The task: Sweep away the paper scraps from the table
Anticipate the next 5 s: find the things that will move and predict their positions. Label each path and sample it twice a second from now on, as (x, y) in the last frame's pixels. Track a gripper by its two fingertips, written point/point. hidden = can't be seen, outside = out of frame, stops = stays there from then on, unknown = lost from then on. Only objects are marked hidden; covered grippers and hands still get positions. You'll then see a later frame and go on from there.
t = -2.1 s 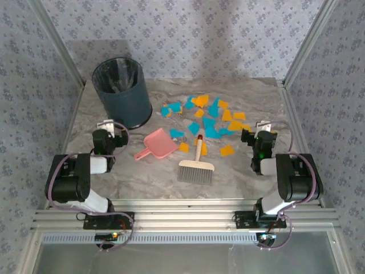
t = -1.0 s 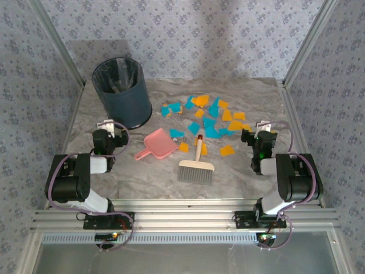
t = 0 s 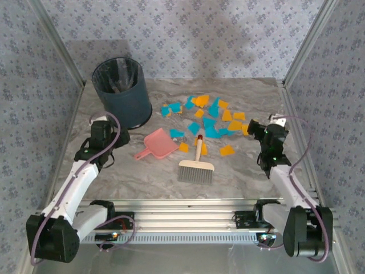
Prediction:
wooden hand brush: (196, 168) (196, 168) (196, 168) (196, 168) (196, 168) (195, 168) (190, 167) (189, 162) (196, 157) stops
robot's left gripper: (103, 140)/(123, 132) (130, 154)/(151, 151) (167, 149)/(183, 152) (189, 150)/(198, 152) (193, 153)/(200, 155) (193, 156)/(199, 158) (193, 157)/(197, 159) (195, 149)/(198, 151) (203, 145)/(205, 147) stops
robot's right gripper: (256, 121)/(277, 127) (243, 134)/(263, 140) (237, 140)/(258, 145) (236, 142)/(256, 147) (238, 141)/(258, 147) (238, 143)/(258, 149) (238, 143)/(258, 149) (233, 141)/(251, 148) (224, 134)/(231, 138) (215, 134)/(221, 138) (210, 135)/(216, 138)

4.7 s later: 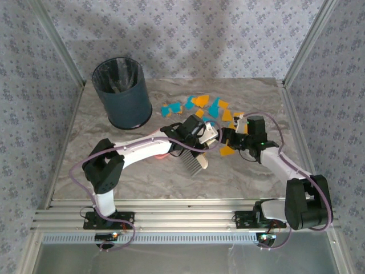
wooden hand brush: (196, 156) (197, 157) (201, 154) (207, 151) (216, 146) (219, 146) (221, 146) (221, 147) (222, 147) (225, 147) (228, 148)
pink dustpan: (159, 144) (159, 144) (159, 144) (159, 144) (159, 144) (159, 144) (159, 144) (159, 144) (162, 145) (174, 149) (186, 153)
robot's left gripper: (204, 145)/(206, 147) (206, 145)/(208, 148) (206, 145)/(208, 148) (199, 137)/(204, 146) (161, 132)/(169, 140) (142, 147)/(149, 154) (140, 150)/(147, 157) (139, 151)/(145, 158) (141, 154)/(143, 157) (146, 156)/(149, 160) (170, 156)/(171, 160)
robot's right gripper: (213, 135)/(219, 139) (209, 136)/(214, 139) (209, 135)/(212, 136) (223, 129)/(226, 131) (231, 129)/(234, 131) (235, 128)/(238, 130) (236, 129)/(239, 131) (236, 129)/(239, 131) (237, 129)/(240, 131) (238, 130)/(241, 132) (244, 131)/(246, 134)

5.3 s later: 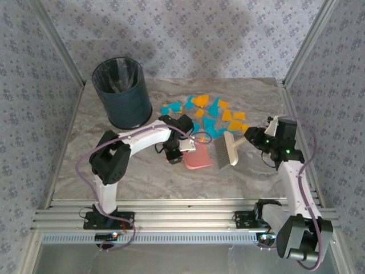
wooden hand brush: (229, 148) (230, 149) (230, 150) (230, 150) (230, 150) (230, 150) (230, 150) (225, 148) (219, 146) (213, 143) (218, 145)
pink dustpan: (193, 155) (194, 155) (194, 155) (194, 155) (194, 155) (190, 157) (184, 159) (181, 159) stops
orange paper scrap: (202, 150) (202, 150) (202, 150) (202, 150) (202, 150) (203, 149) (203, 149) (203, 150) (203, 150) (202, 151) (209, 154)
orange paper scrap: (201, 141) (201, 141) (201, 140) (201, 140) (201, 140) (201, 140) (201, 140) (201, 141) (201, 142) (200, 143) (207, 146)
robot's left gripper: (173, 157)/(175, 162) (174, 158)/(177, 166) (175, 158)/(179, 165) (176, 157)/(179, 164) (176, 160)/(178, 164) (173, 161)/(175, 165) (166, 162)/(167, 166) (156, 166)/(157, 170) stops
robot's right gripper: (245, 132)/(248, 134) (247, 134)/(249, 136) (247, 134)/(249, 136) (247, 134)/(249, 136) (247, 134)/(249, 136) (247, 134)/(249, 136) (245, 133)/(248, 136) (231, 124)/(234, 126) (221, 121)/(224, 122) (224, 124)/(227, 126) (230, 128)/(234, 130)

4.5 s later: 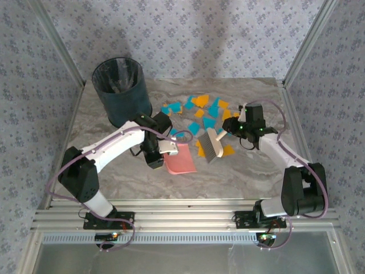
wooden hand brush: (213, 143) (218, 145) (230, 144) (245, 143) (247, 146) (241, 147) (230, 147) (225, 147) (221, 147) (217, 147) (213, 149)
pink dustpan: (177, 159) (179, 161) (181, 161) (184, 160) (185, 159) (185, 159) stops
orange paper scrap: (226, 151) (226, 151) (226, 151) (226, 151) (226, 151) (226, 151) (220, 151) (214, 152) (207, 153) (201, 154) (198, 154)
orange paper scrap: (202, 151) (209, 154) (212, 156) (212, 156) (212, 156) (212, 156) (212, 156) (210, 157) (208, 158) (206, 159) (204, 160)
orange paper scrap: (200, 143) (207, 146) (210, 147) (210, 147) (210, 147) (210, 147) (210, 147) (207, 148) (202, 150) (198, 151) (197, 151)
robot's left gripper: (156, 162)/(157, 166) (157, 164)/(158, 168) (162, 163)/(163, 168) (164, 161)/(166, 165) (165, 161)/(167, 165) (166, 160)/(168, 164) stops
robot's right gripper: (224, 124)/(227, 126) (230, 129)/(234, 130) (237, 125)/(241, 126) (250, 127)/(255, 127) (247, 128)/(252, 128) (238, 131)/(243, 130) (226, 133)/(231, 132) (216, 135)/(221, 134) (213, 134)/(218, 134) (220, 131)/(225, 131) (215, 134)/(220, 134)

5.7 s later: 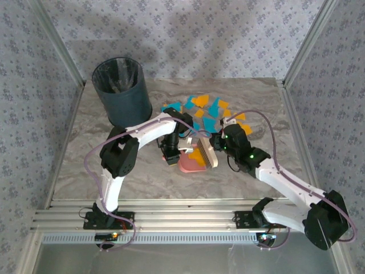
wooden hand brush: (209, 151) (217, 151) (223, 148) (222, 136) (221, 126) (220, 126) (221, 136) (221, 145) (224, 148) (228, 145) (230, 144)
blue paper scrap: (209, 123) (209, 123) (209, 123) (209, 123) (208, 123) (207, 123) (208, 132) (208, 141) (209, 144) stops
blue paper scrap: (211, 133) (211, 133) (211, 133) (211, 133) (212, 133) (212, 134) (212, 143) (212, 153) (212, 156) stops
robot's right gripper: (212, 135)/(216, 134) (216, 133)/(221, 133) (232, 133)/(236, 134) (234, 121)/(238, 122) (229, 107)/(233, 109) (230, 109)/(233, 111) (233, 125)/(237, 127) (232, 132)/(236, 133) (231, 131)/(235, 132) (235, 128)/(240, 129) (231, 127)/(235, 127)

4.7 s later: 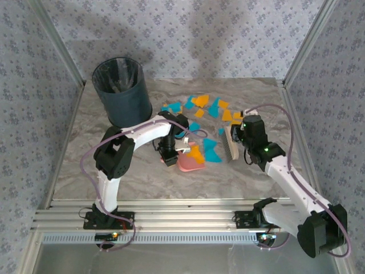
wooden hand brush: (231, 143) (227, 145) (217, 145) (211, 147) (209, 148) (211, 146) (213, 144) (210, 147) (209, 147) (217, 144) (229, 147)
pink dustpan: (187, 157) (187, 157) (188, 157) (190, 156) (190, 157) (190, 158) (190, 158) (190, 158) (191, 158) (191, 156) (192, 140)
orange paper scrap: (193, 152) (193, 152) (193, 153) (189, 154) (188, 155) (188, 156) (188, 156) (188, 156) (188, 156) (188, 155) (187, 139)
orange paper scrap: (200, 159) (200, 159) (199, 159) (196, 162) (194, 163) (193, 164) (193, 164) (193, 164) (193, 164) (194, 162) (196, 146)
orange paper scrap: (194, 149) (194, 149) (194, 149) (188, 151) (187, 152) (186, 152) (186, 152) (186, 152) (186, 153) (186, 151) (185, 136)
blue paper scrap: (209, 144) (208, 145) (205, 146) (198, 148) (198, 149) (198, 150) (198, 150) (197, 150) (197, 151) (196, 148) (196, 130)
blue paper scrap: (212, 156) (212, 157) (211, 157) (206, 160) (202, 158) (201, 158) (201, 158) (200, 159) (200, 159) (200, 156) (202, 138)
robot's left gripper: (167, 162)/(169, 165) (167, 162)/(169, 165) (169, 162)/(171, 165) (170, 161)/(172, 165) (170, 162)/(172, 165) (170, 162)/(172, 166) (170, 162)/(172, 166) (170, 162)/(172, 166) (170, 163)/(172, 167) (171, 161)/(173, 164) (173, 149)/(176, 152)
robot's right gripper: (235, 127)/(240, 127) (227, 126)/(232, 126) (216, 128)/(220, 128) (212, 129)/(217, 128) (212, 128)/(217, 128) (214, 127)/(219, 127) (219, 128)/(224, 128) (213, 130)/(217, 130) (214, 128)/(218, 129) (224, 128)/(228, 129) (235, 131)/(240, 132)

